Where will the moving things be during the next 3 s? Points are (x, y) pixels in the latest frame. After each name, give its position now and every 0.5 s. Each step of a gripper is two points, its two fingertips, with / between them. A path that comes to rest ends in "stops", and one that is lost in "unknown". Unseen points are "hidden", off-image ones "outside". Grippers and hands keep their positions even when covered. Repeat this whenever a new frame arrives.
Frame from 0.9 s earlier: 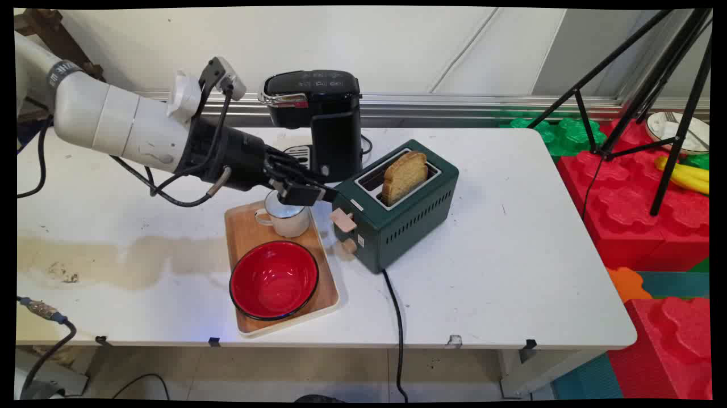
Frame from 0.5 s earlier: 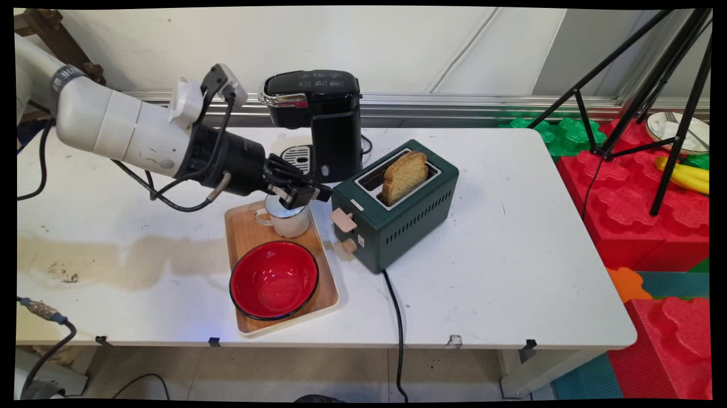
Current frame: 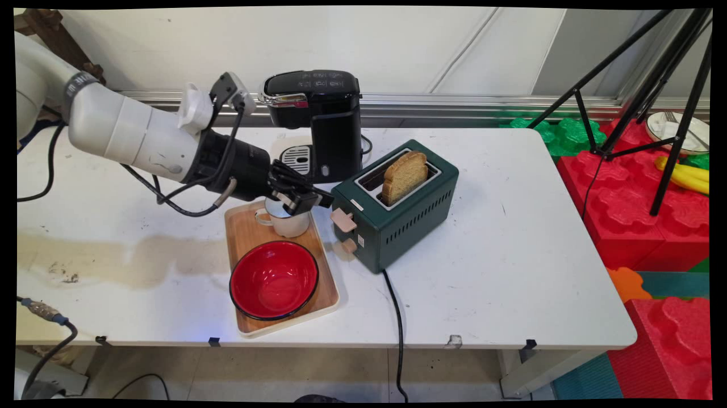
pink toaster lever: (343, 220) (343, 220) (343, 221) (343, 222) (344, 227) (346, 232) (346, 236)
black robot gripper: (317, 202)/(332, 202) (324, 206)/(337, 208) (330, 210)/(341, 212) (335, 213)/(344, 216) (338, 218)/(347, 220) (337, 224)/(346, 226) (336, 229)/(345, 231)

